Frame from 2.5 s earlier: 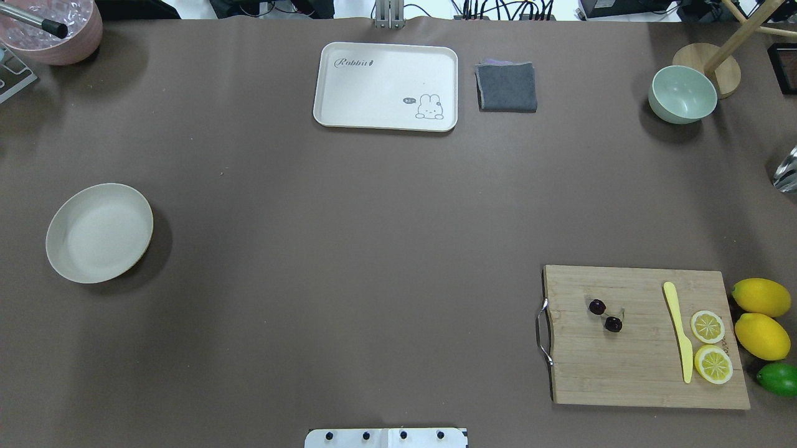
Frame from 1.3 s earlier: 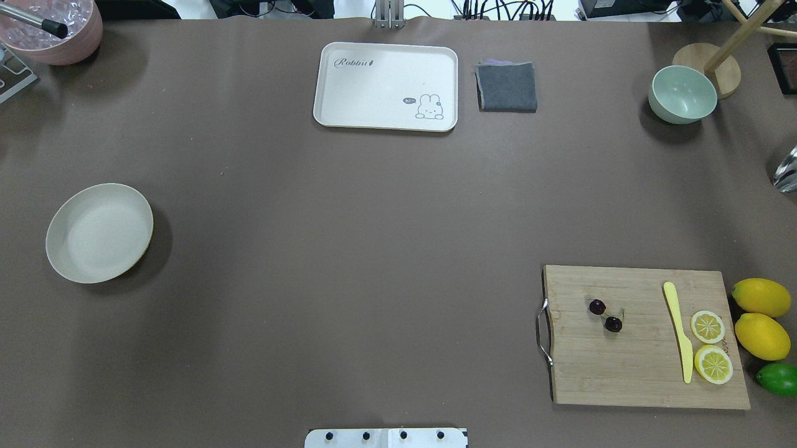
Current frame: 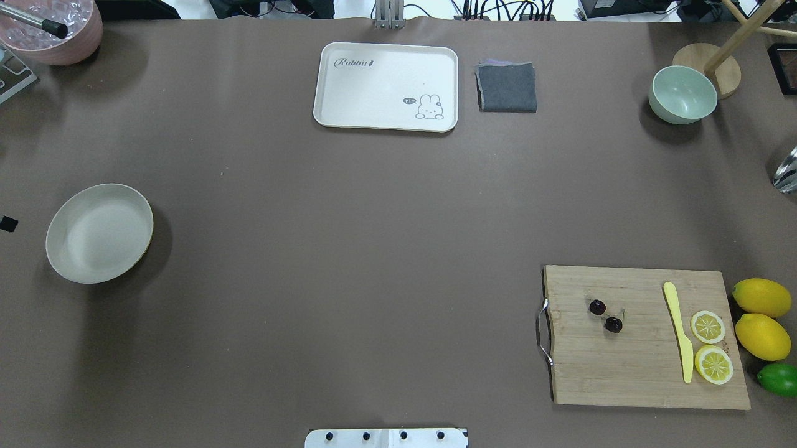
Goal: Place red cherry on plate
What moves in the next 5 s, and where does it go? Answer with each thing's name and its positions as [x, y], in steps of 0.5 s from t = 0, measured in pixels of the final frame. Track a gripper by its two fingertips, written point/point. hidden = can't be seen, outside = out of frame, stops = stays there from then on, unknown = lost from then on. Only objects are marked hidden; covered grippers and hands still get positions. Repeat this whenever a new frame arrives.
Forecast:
round cream plate: [100, 233] [100, 233] [100, 233] [100, 233] [98, 235] [109, 237] [124, 236] [135, 190] [171, 175] [261, 205] [342, 234]
robot's left gripper: outside/[14, 226] [27, 220]/[58, 221] [29, 223]/[57, 225] [37, 225]/[54, 227] [53, 227]/[57, 227] [77, 233]/[78, 233] [79, 234]/[81, 234] [79, 188]/[81, 188] [112, 176]/[114, 175] [203, 214]/[205, 213] [286, 239]/[288, 238]

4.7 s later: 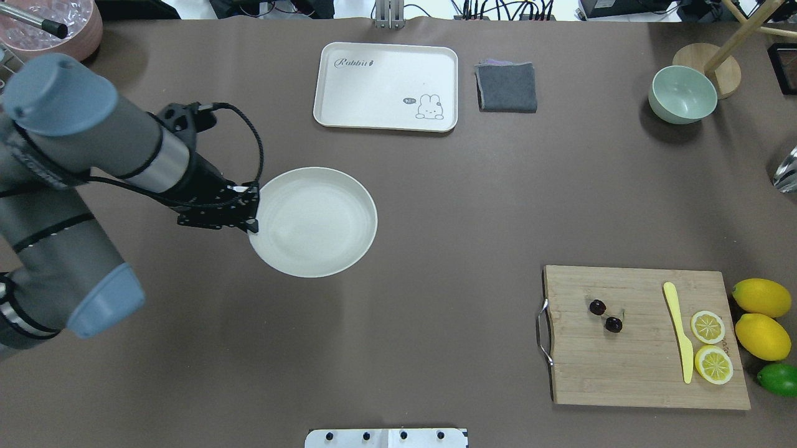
round cream plate: [313, 221] [361, 245] [380, 249] [390, 253] stops
robot's left gripper: [253, 228]/[255, 227] [304, 249]/[306, 248] [332, 258]/[334, 257] [337, 258]/[339, 257] [322, 260]/[354, 252] [280, 249]/[323, 237] [153, 201]/[194, 190] [34, 188]/[72, 176] outside outside outside

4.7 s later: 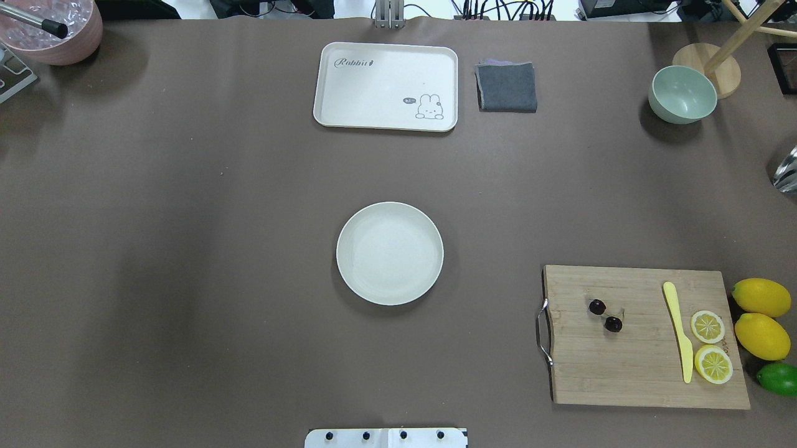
robot's right gripper: outside outside outside [762, 202]/outside [699, 230]/[760, 219] [624, 248]/[676, 239] [605, 282]/[656, 271] [599, 317]/[647, 303] [585, 327]/[626, 314] [580, 328]/[619, 317] [587, 326]/[625, 315]

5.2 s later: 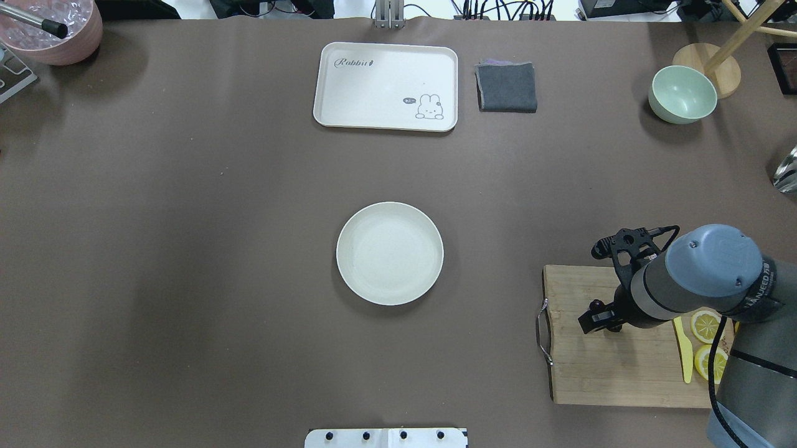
pair of dark red cherries: [605, 316] [605, 316] [606, 315] [609, 303] [626, 257] [642, 212] [573, 217] hidden hidden hidden hidden
robot's right gripper: [590, 326]/[627, 315] [600, 327]/[635, 318] [614, 325]/[623, 322] [627, 314]/[637, 311] [678, 240]/[687, 238] [679, 201]/[689, 200] [581, 226]/[592, 225] [449, 235]/[459, 234] [387, 233]/[395, 232] [390, 245]/[397, 244] [394, 259]/[405, 258]

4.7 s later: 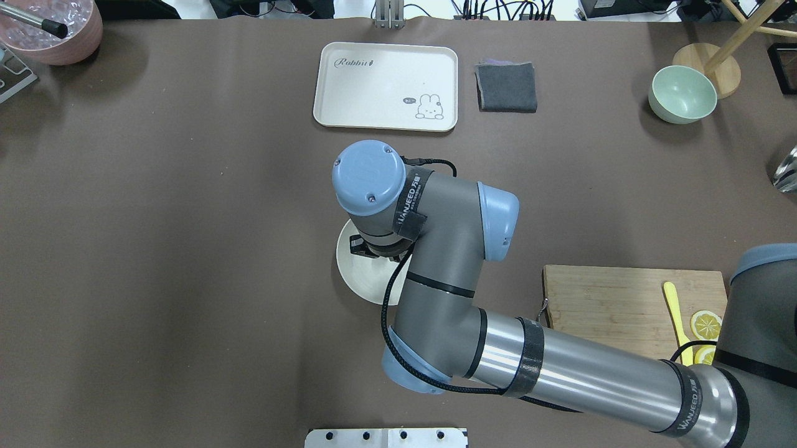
robot's right gripper: [394, 254]/[401, 253] [384, 261]/[415, 257] [393, 249]/[444, 244] [539, 203]/[596, 197] [710, 196]/[771, 183] outside outside outside outside outside outside

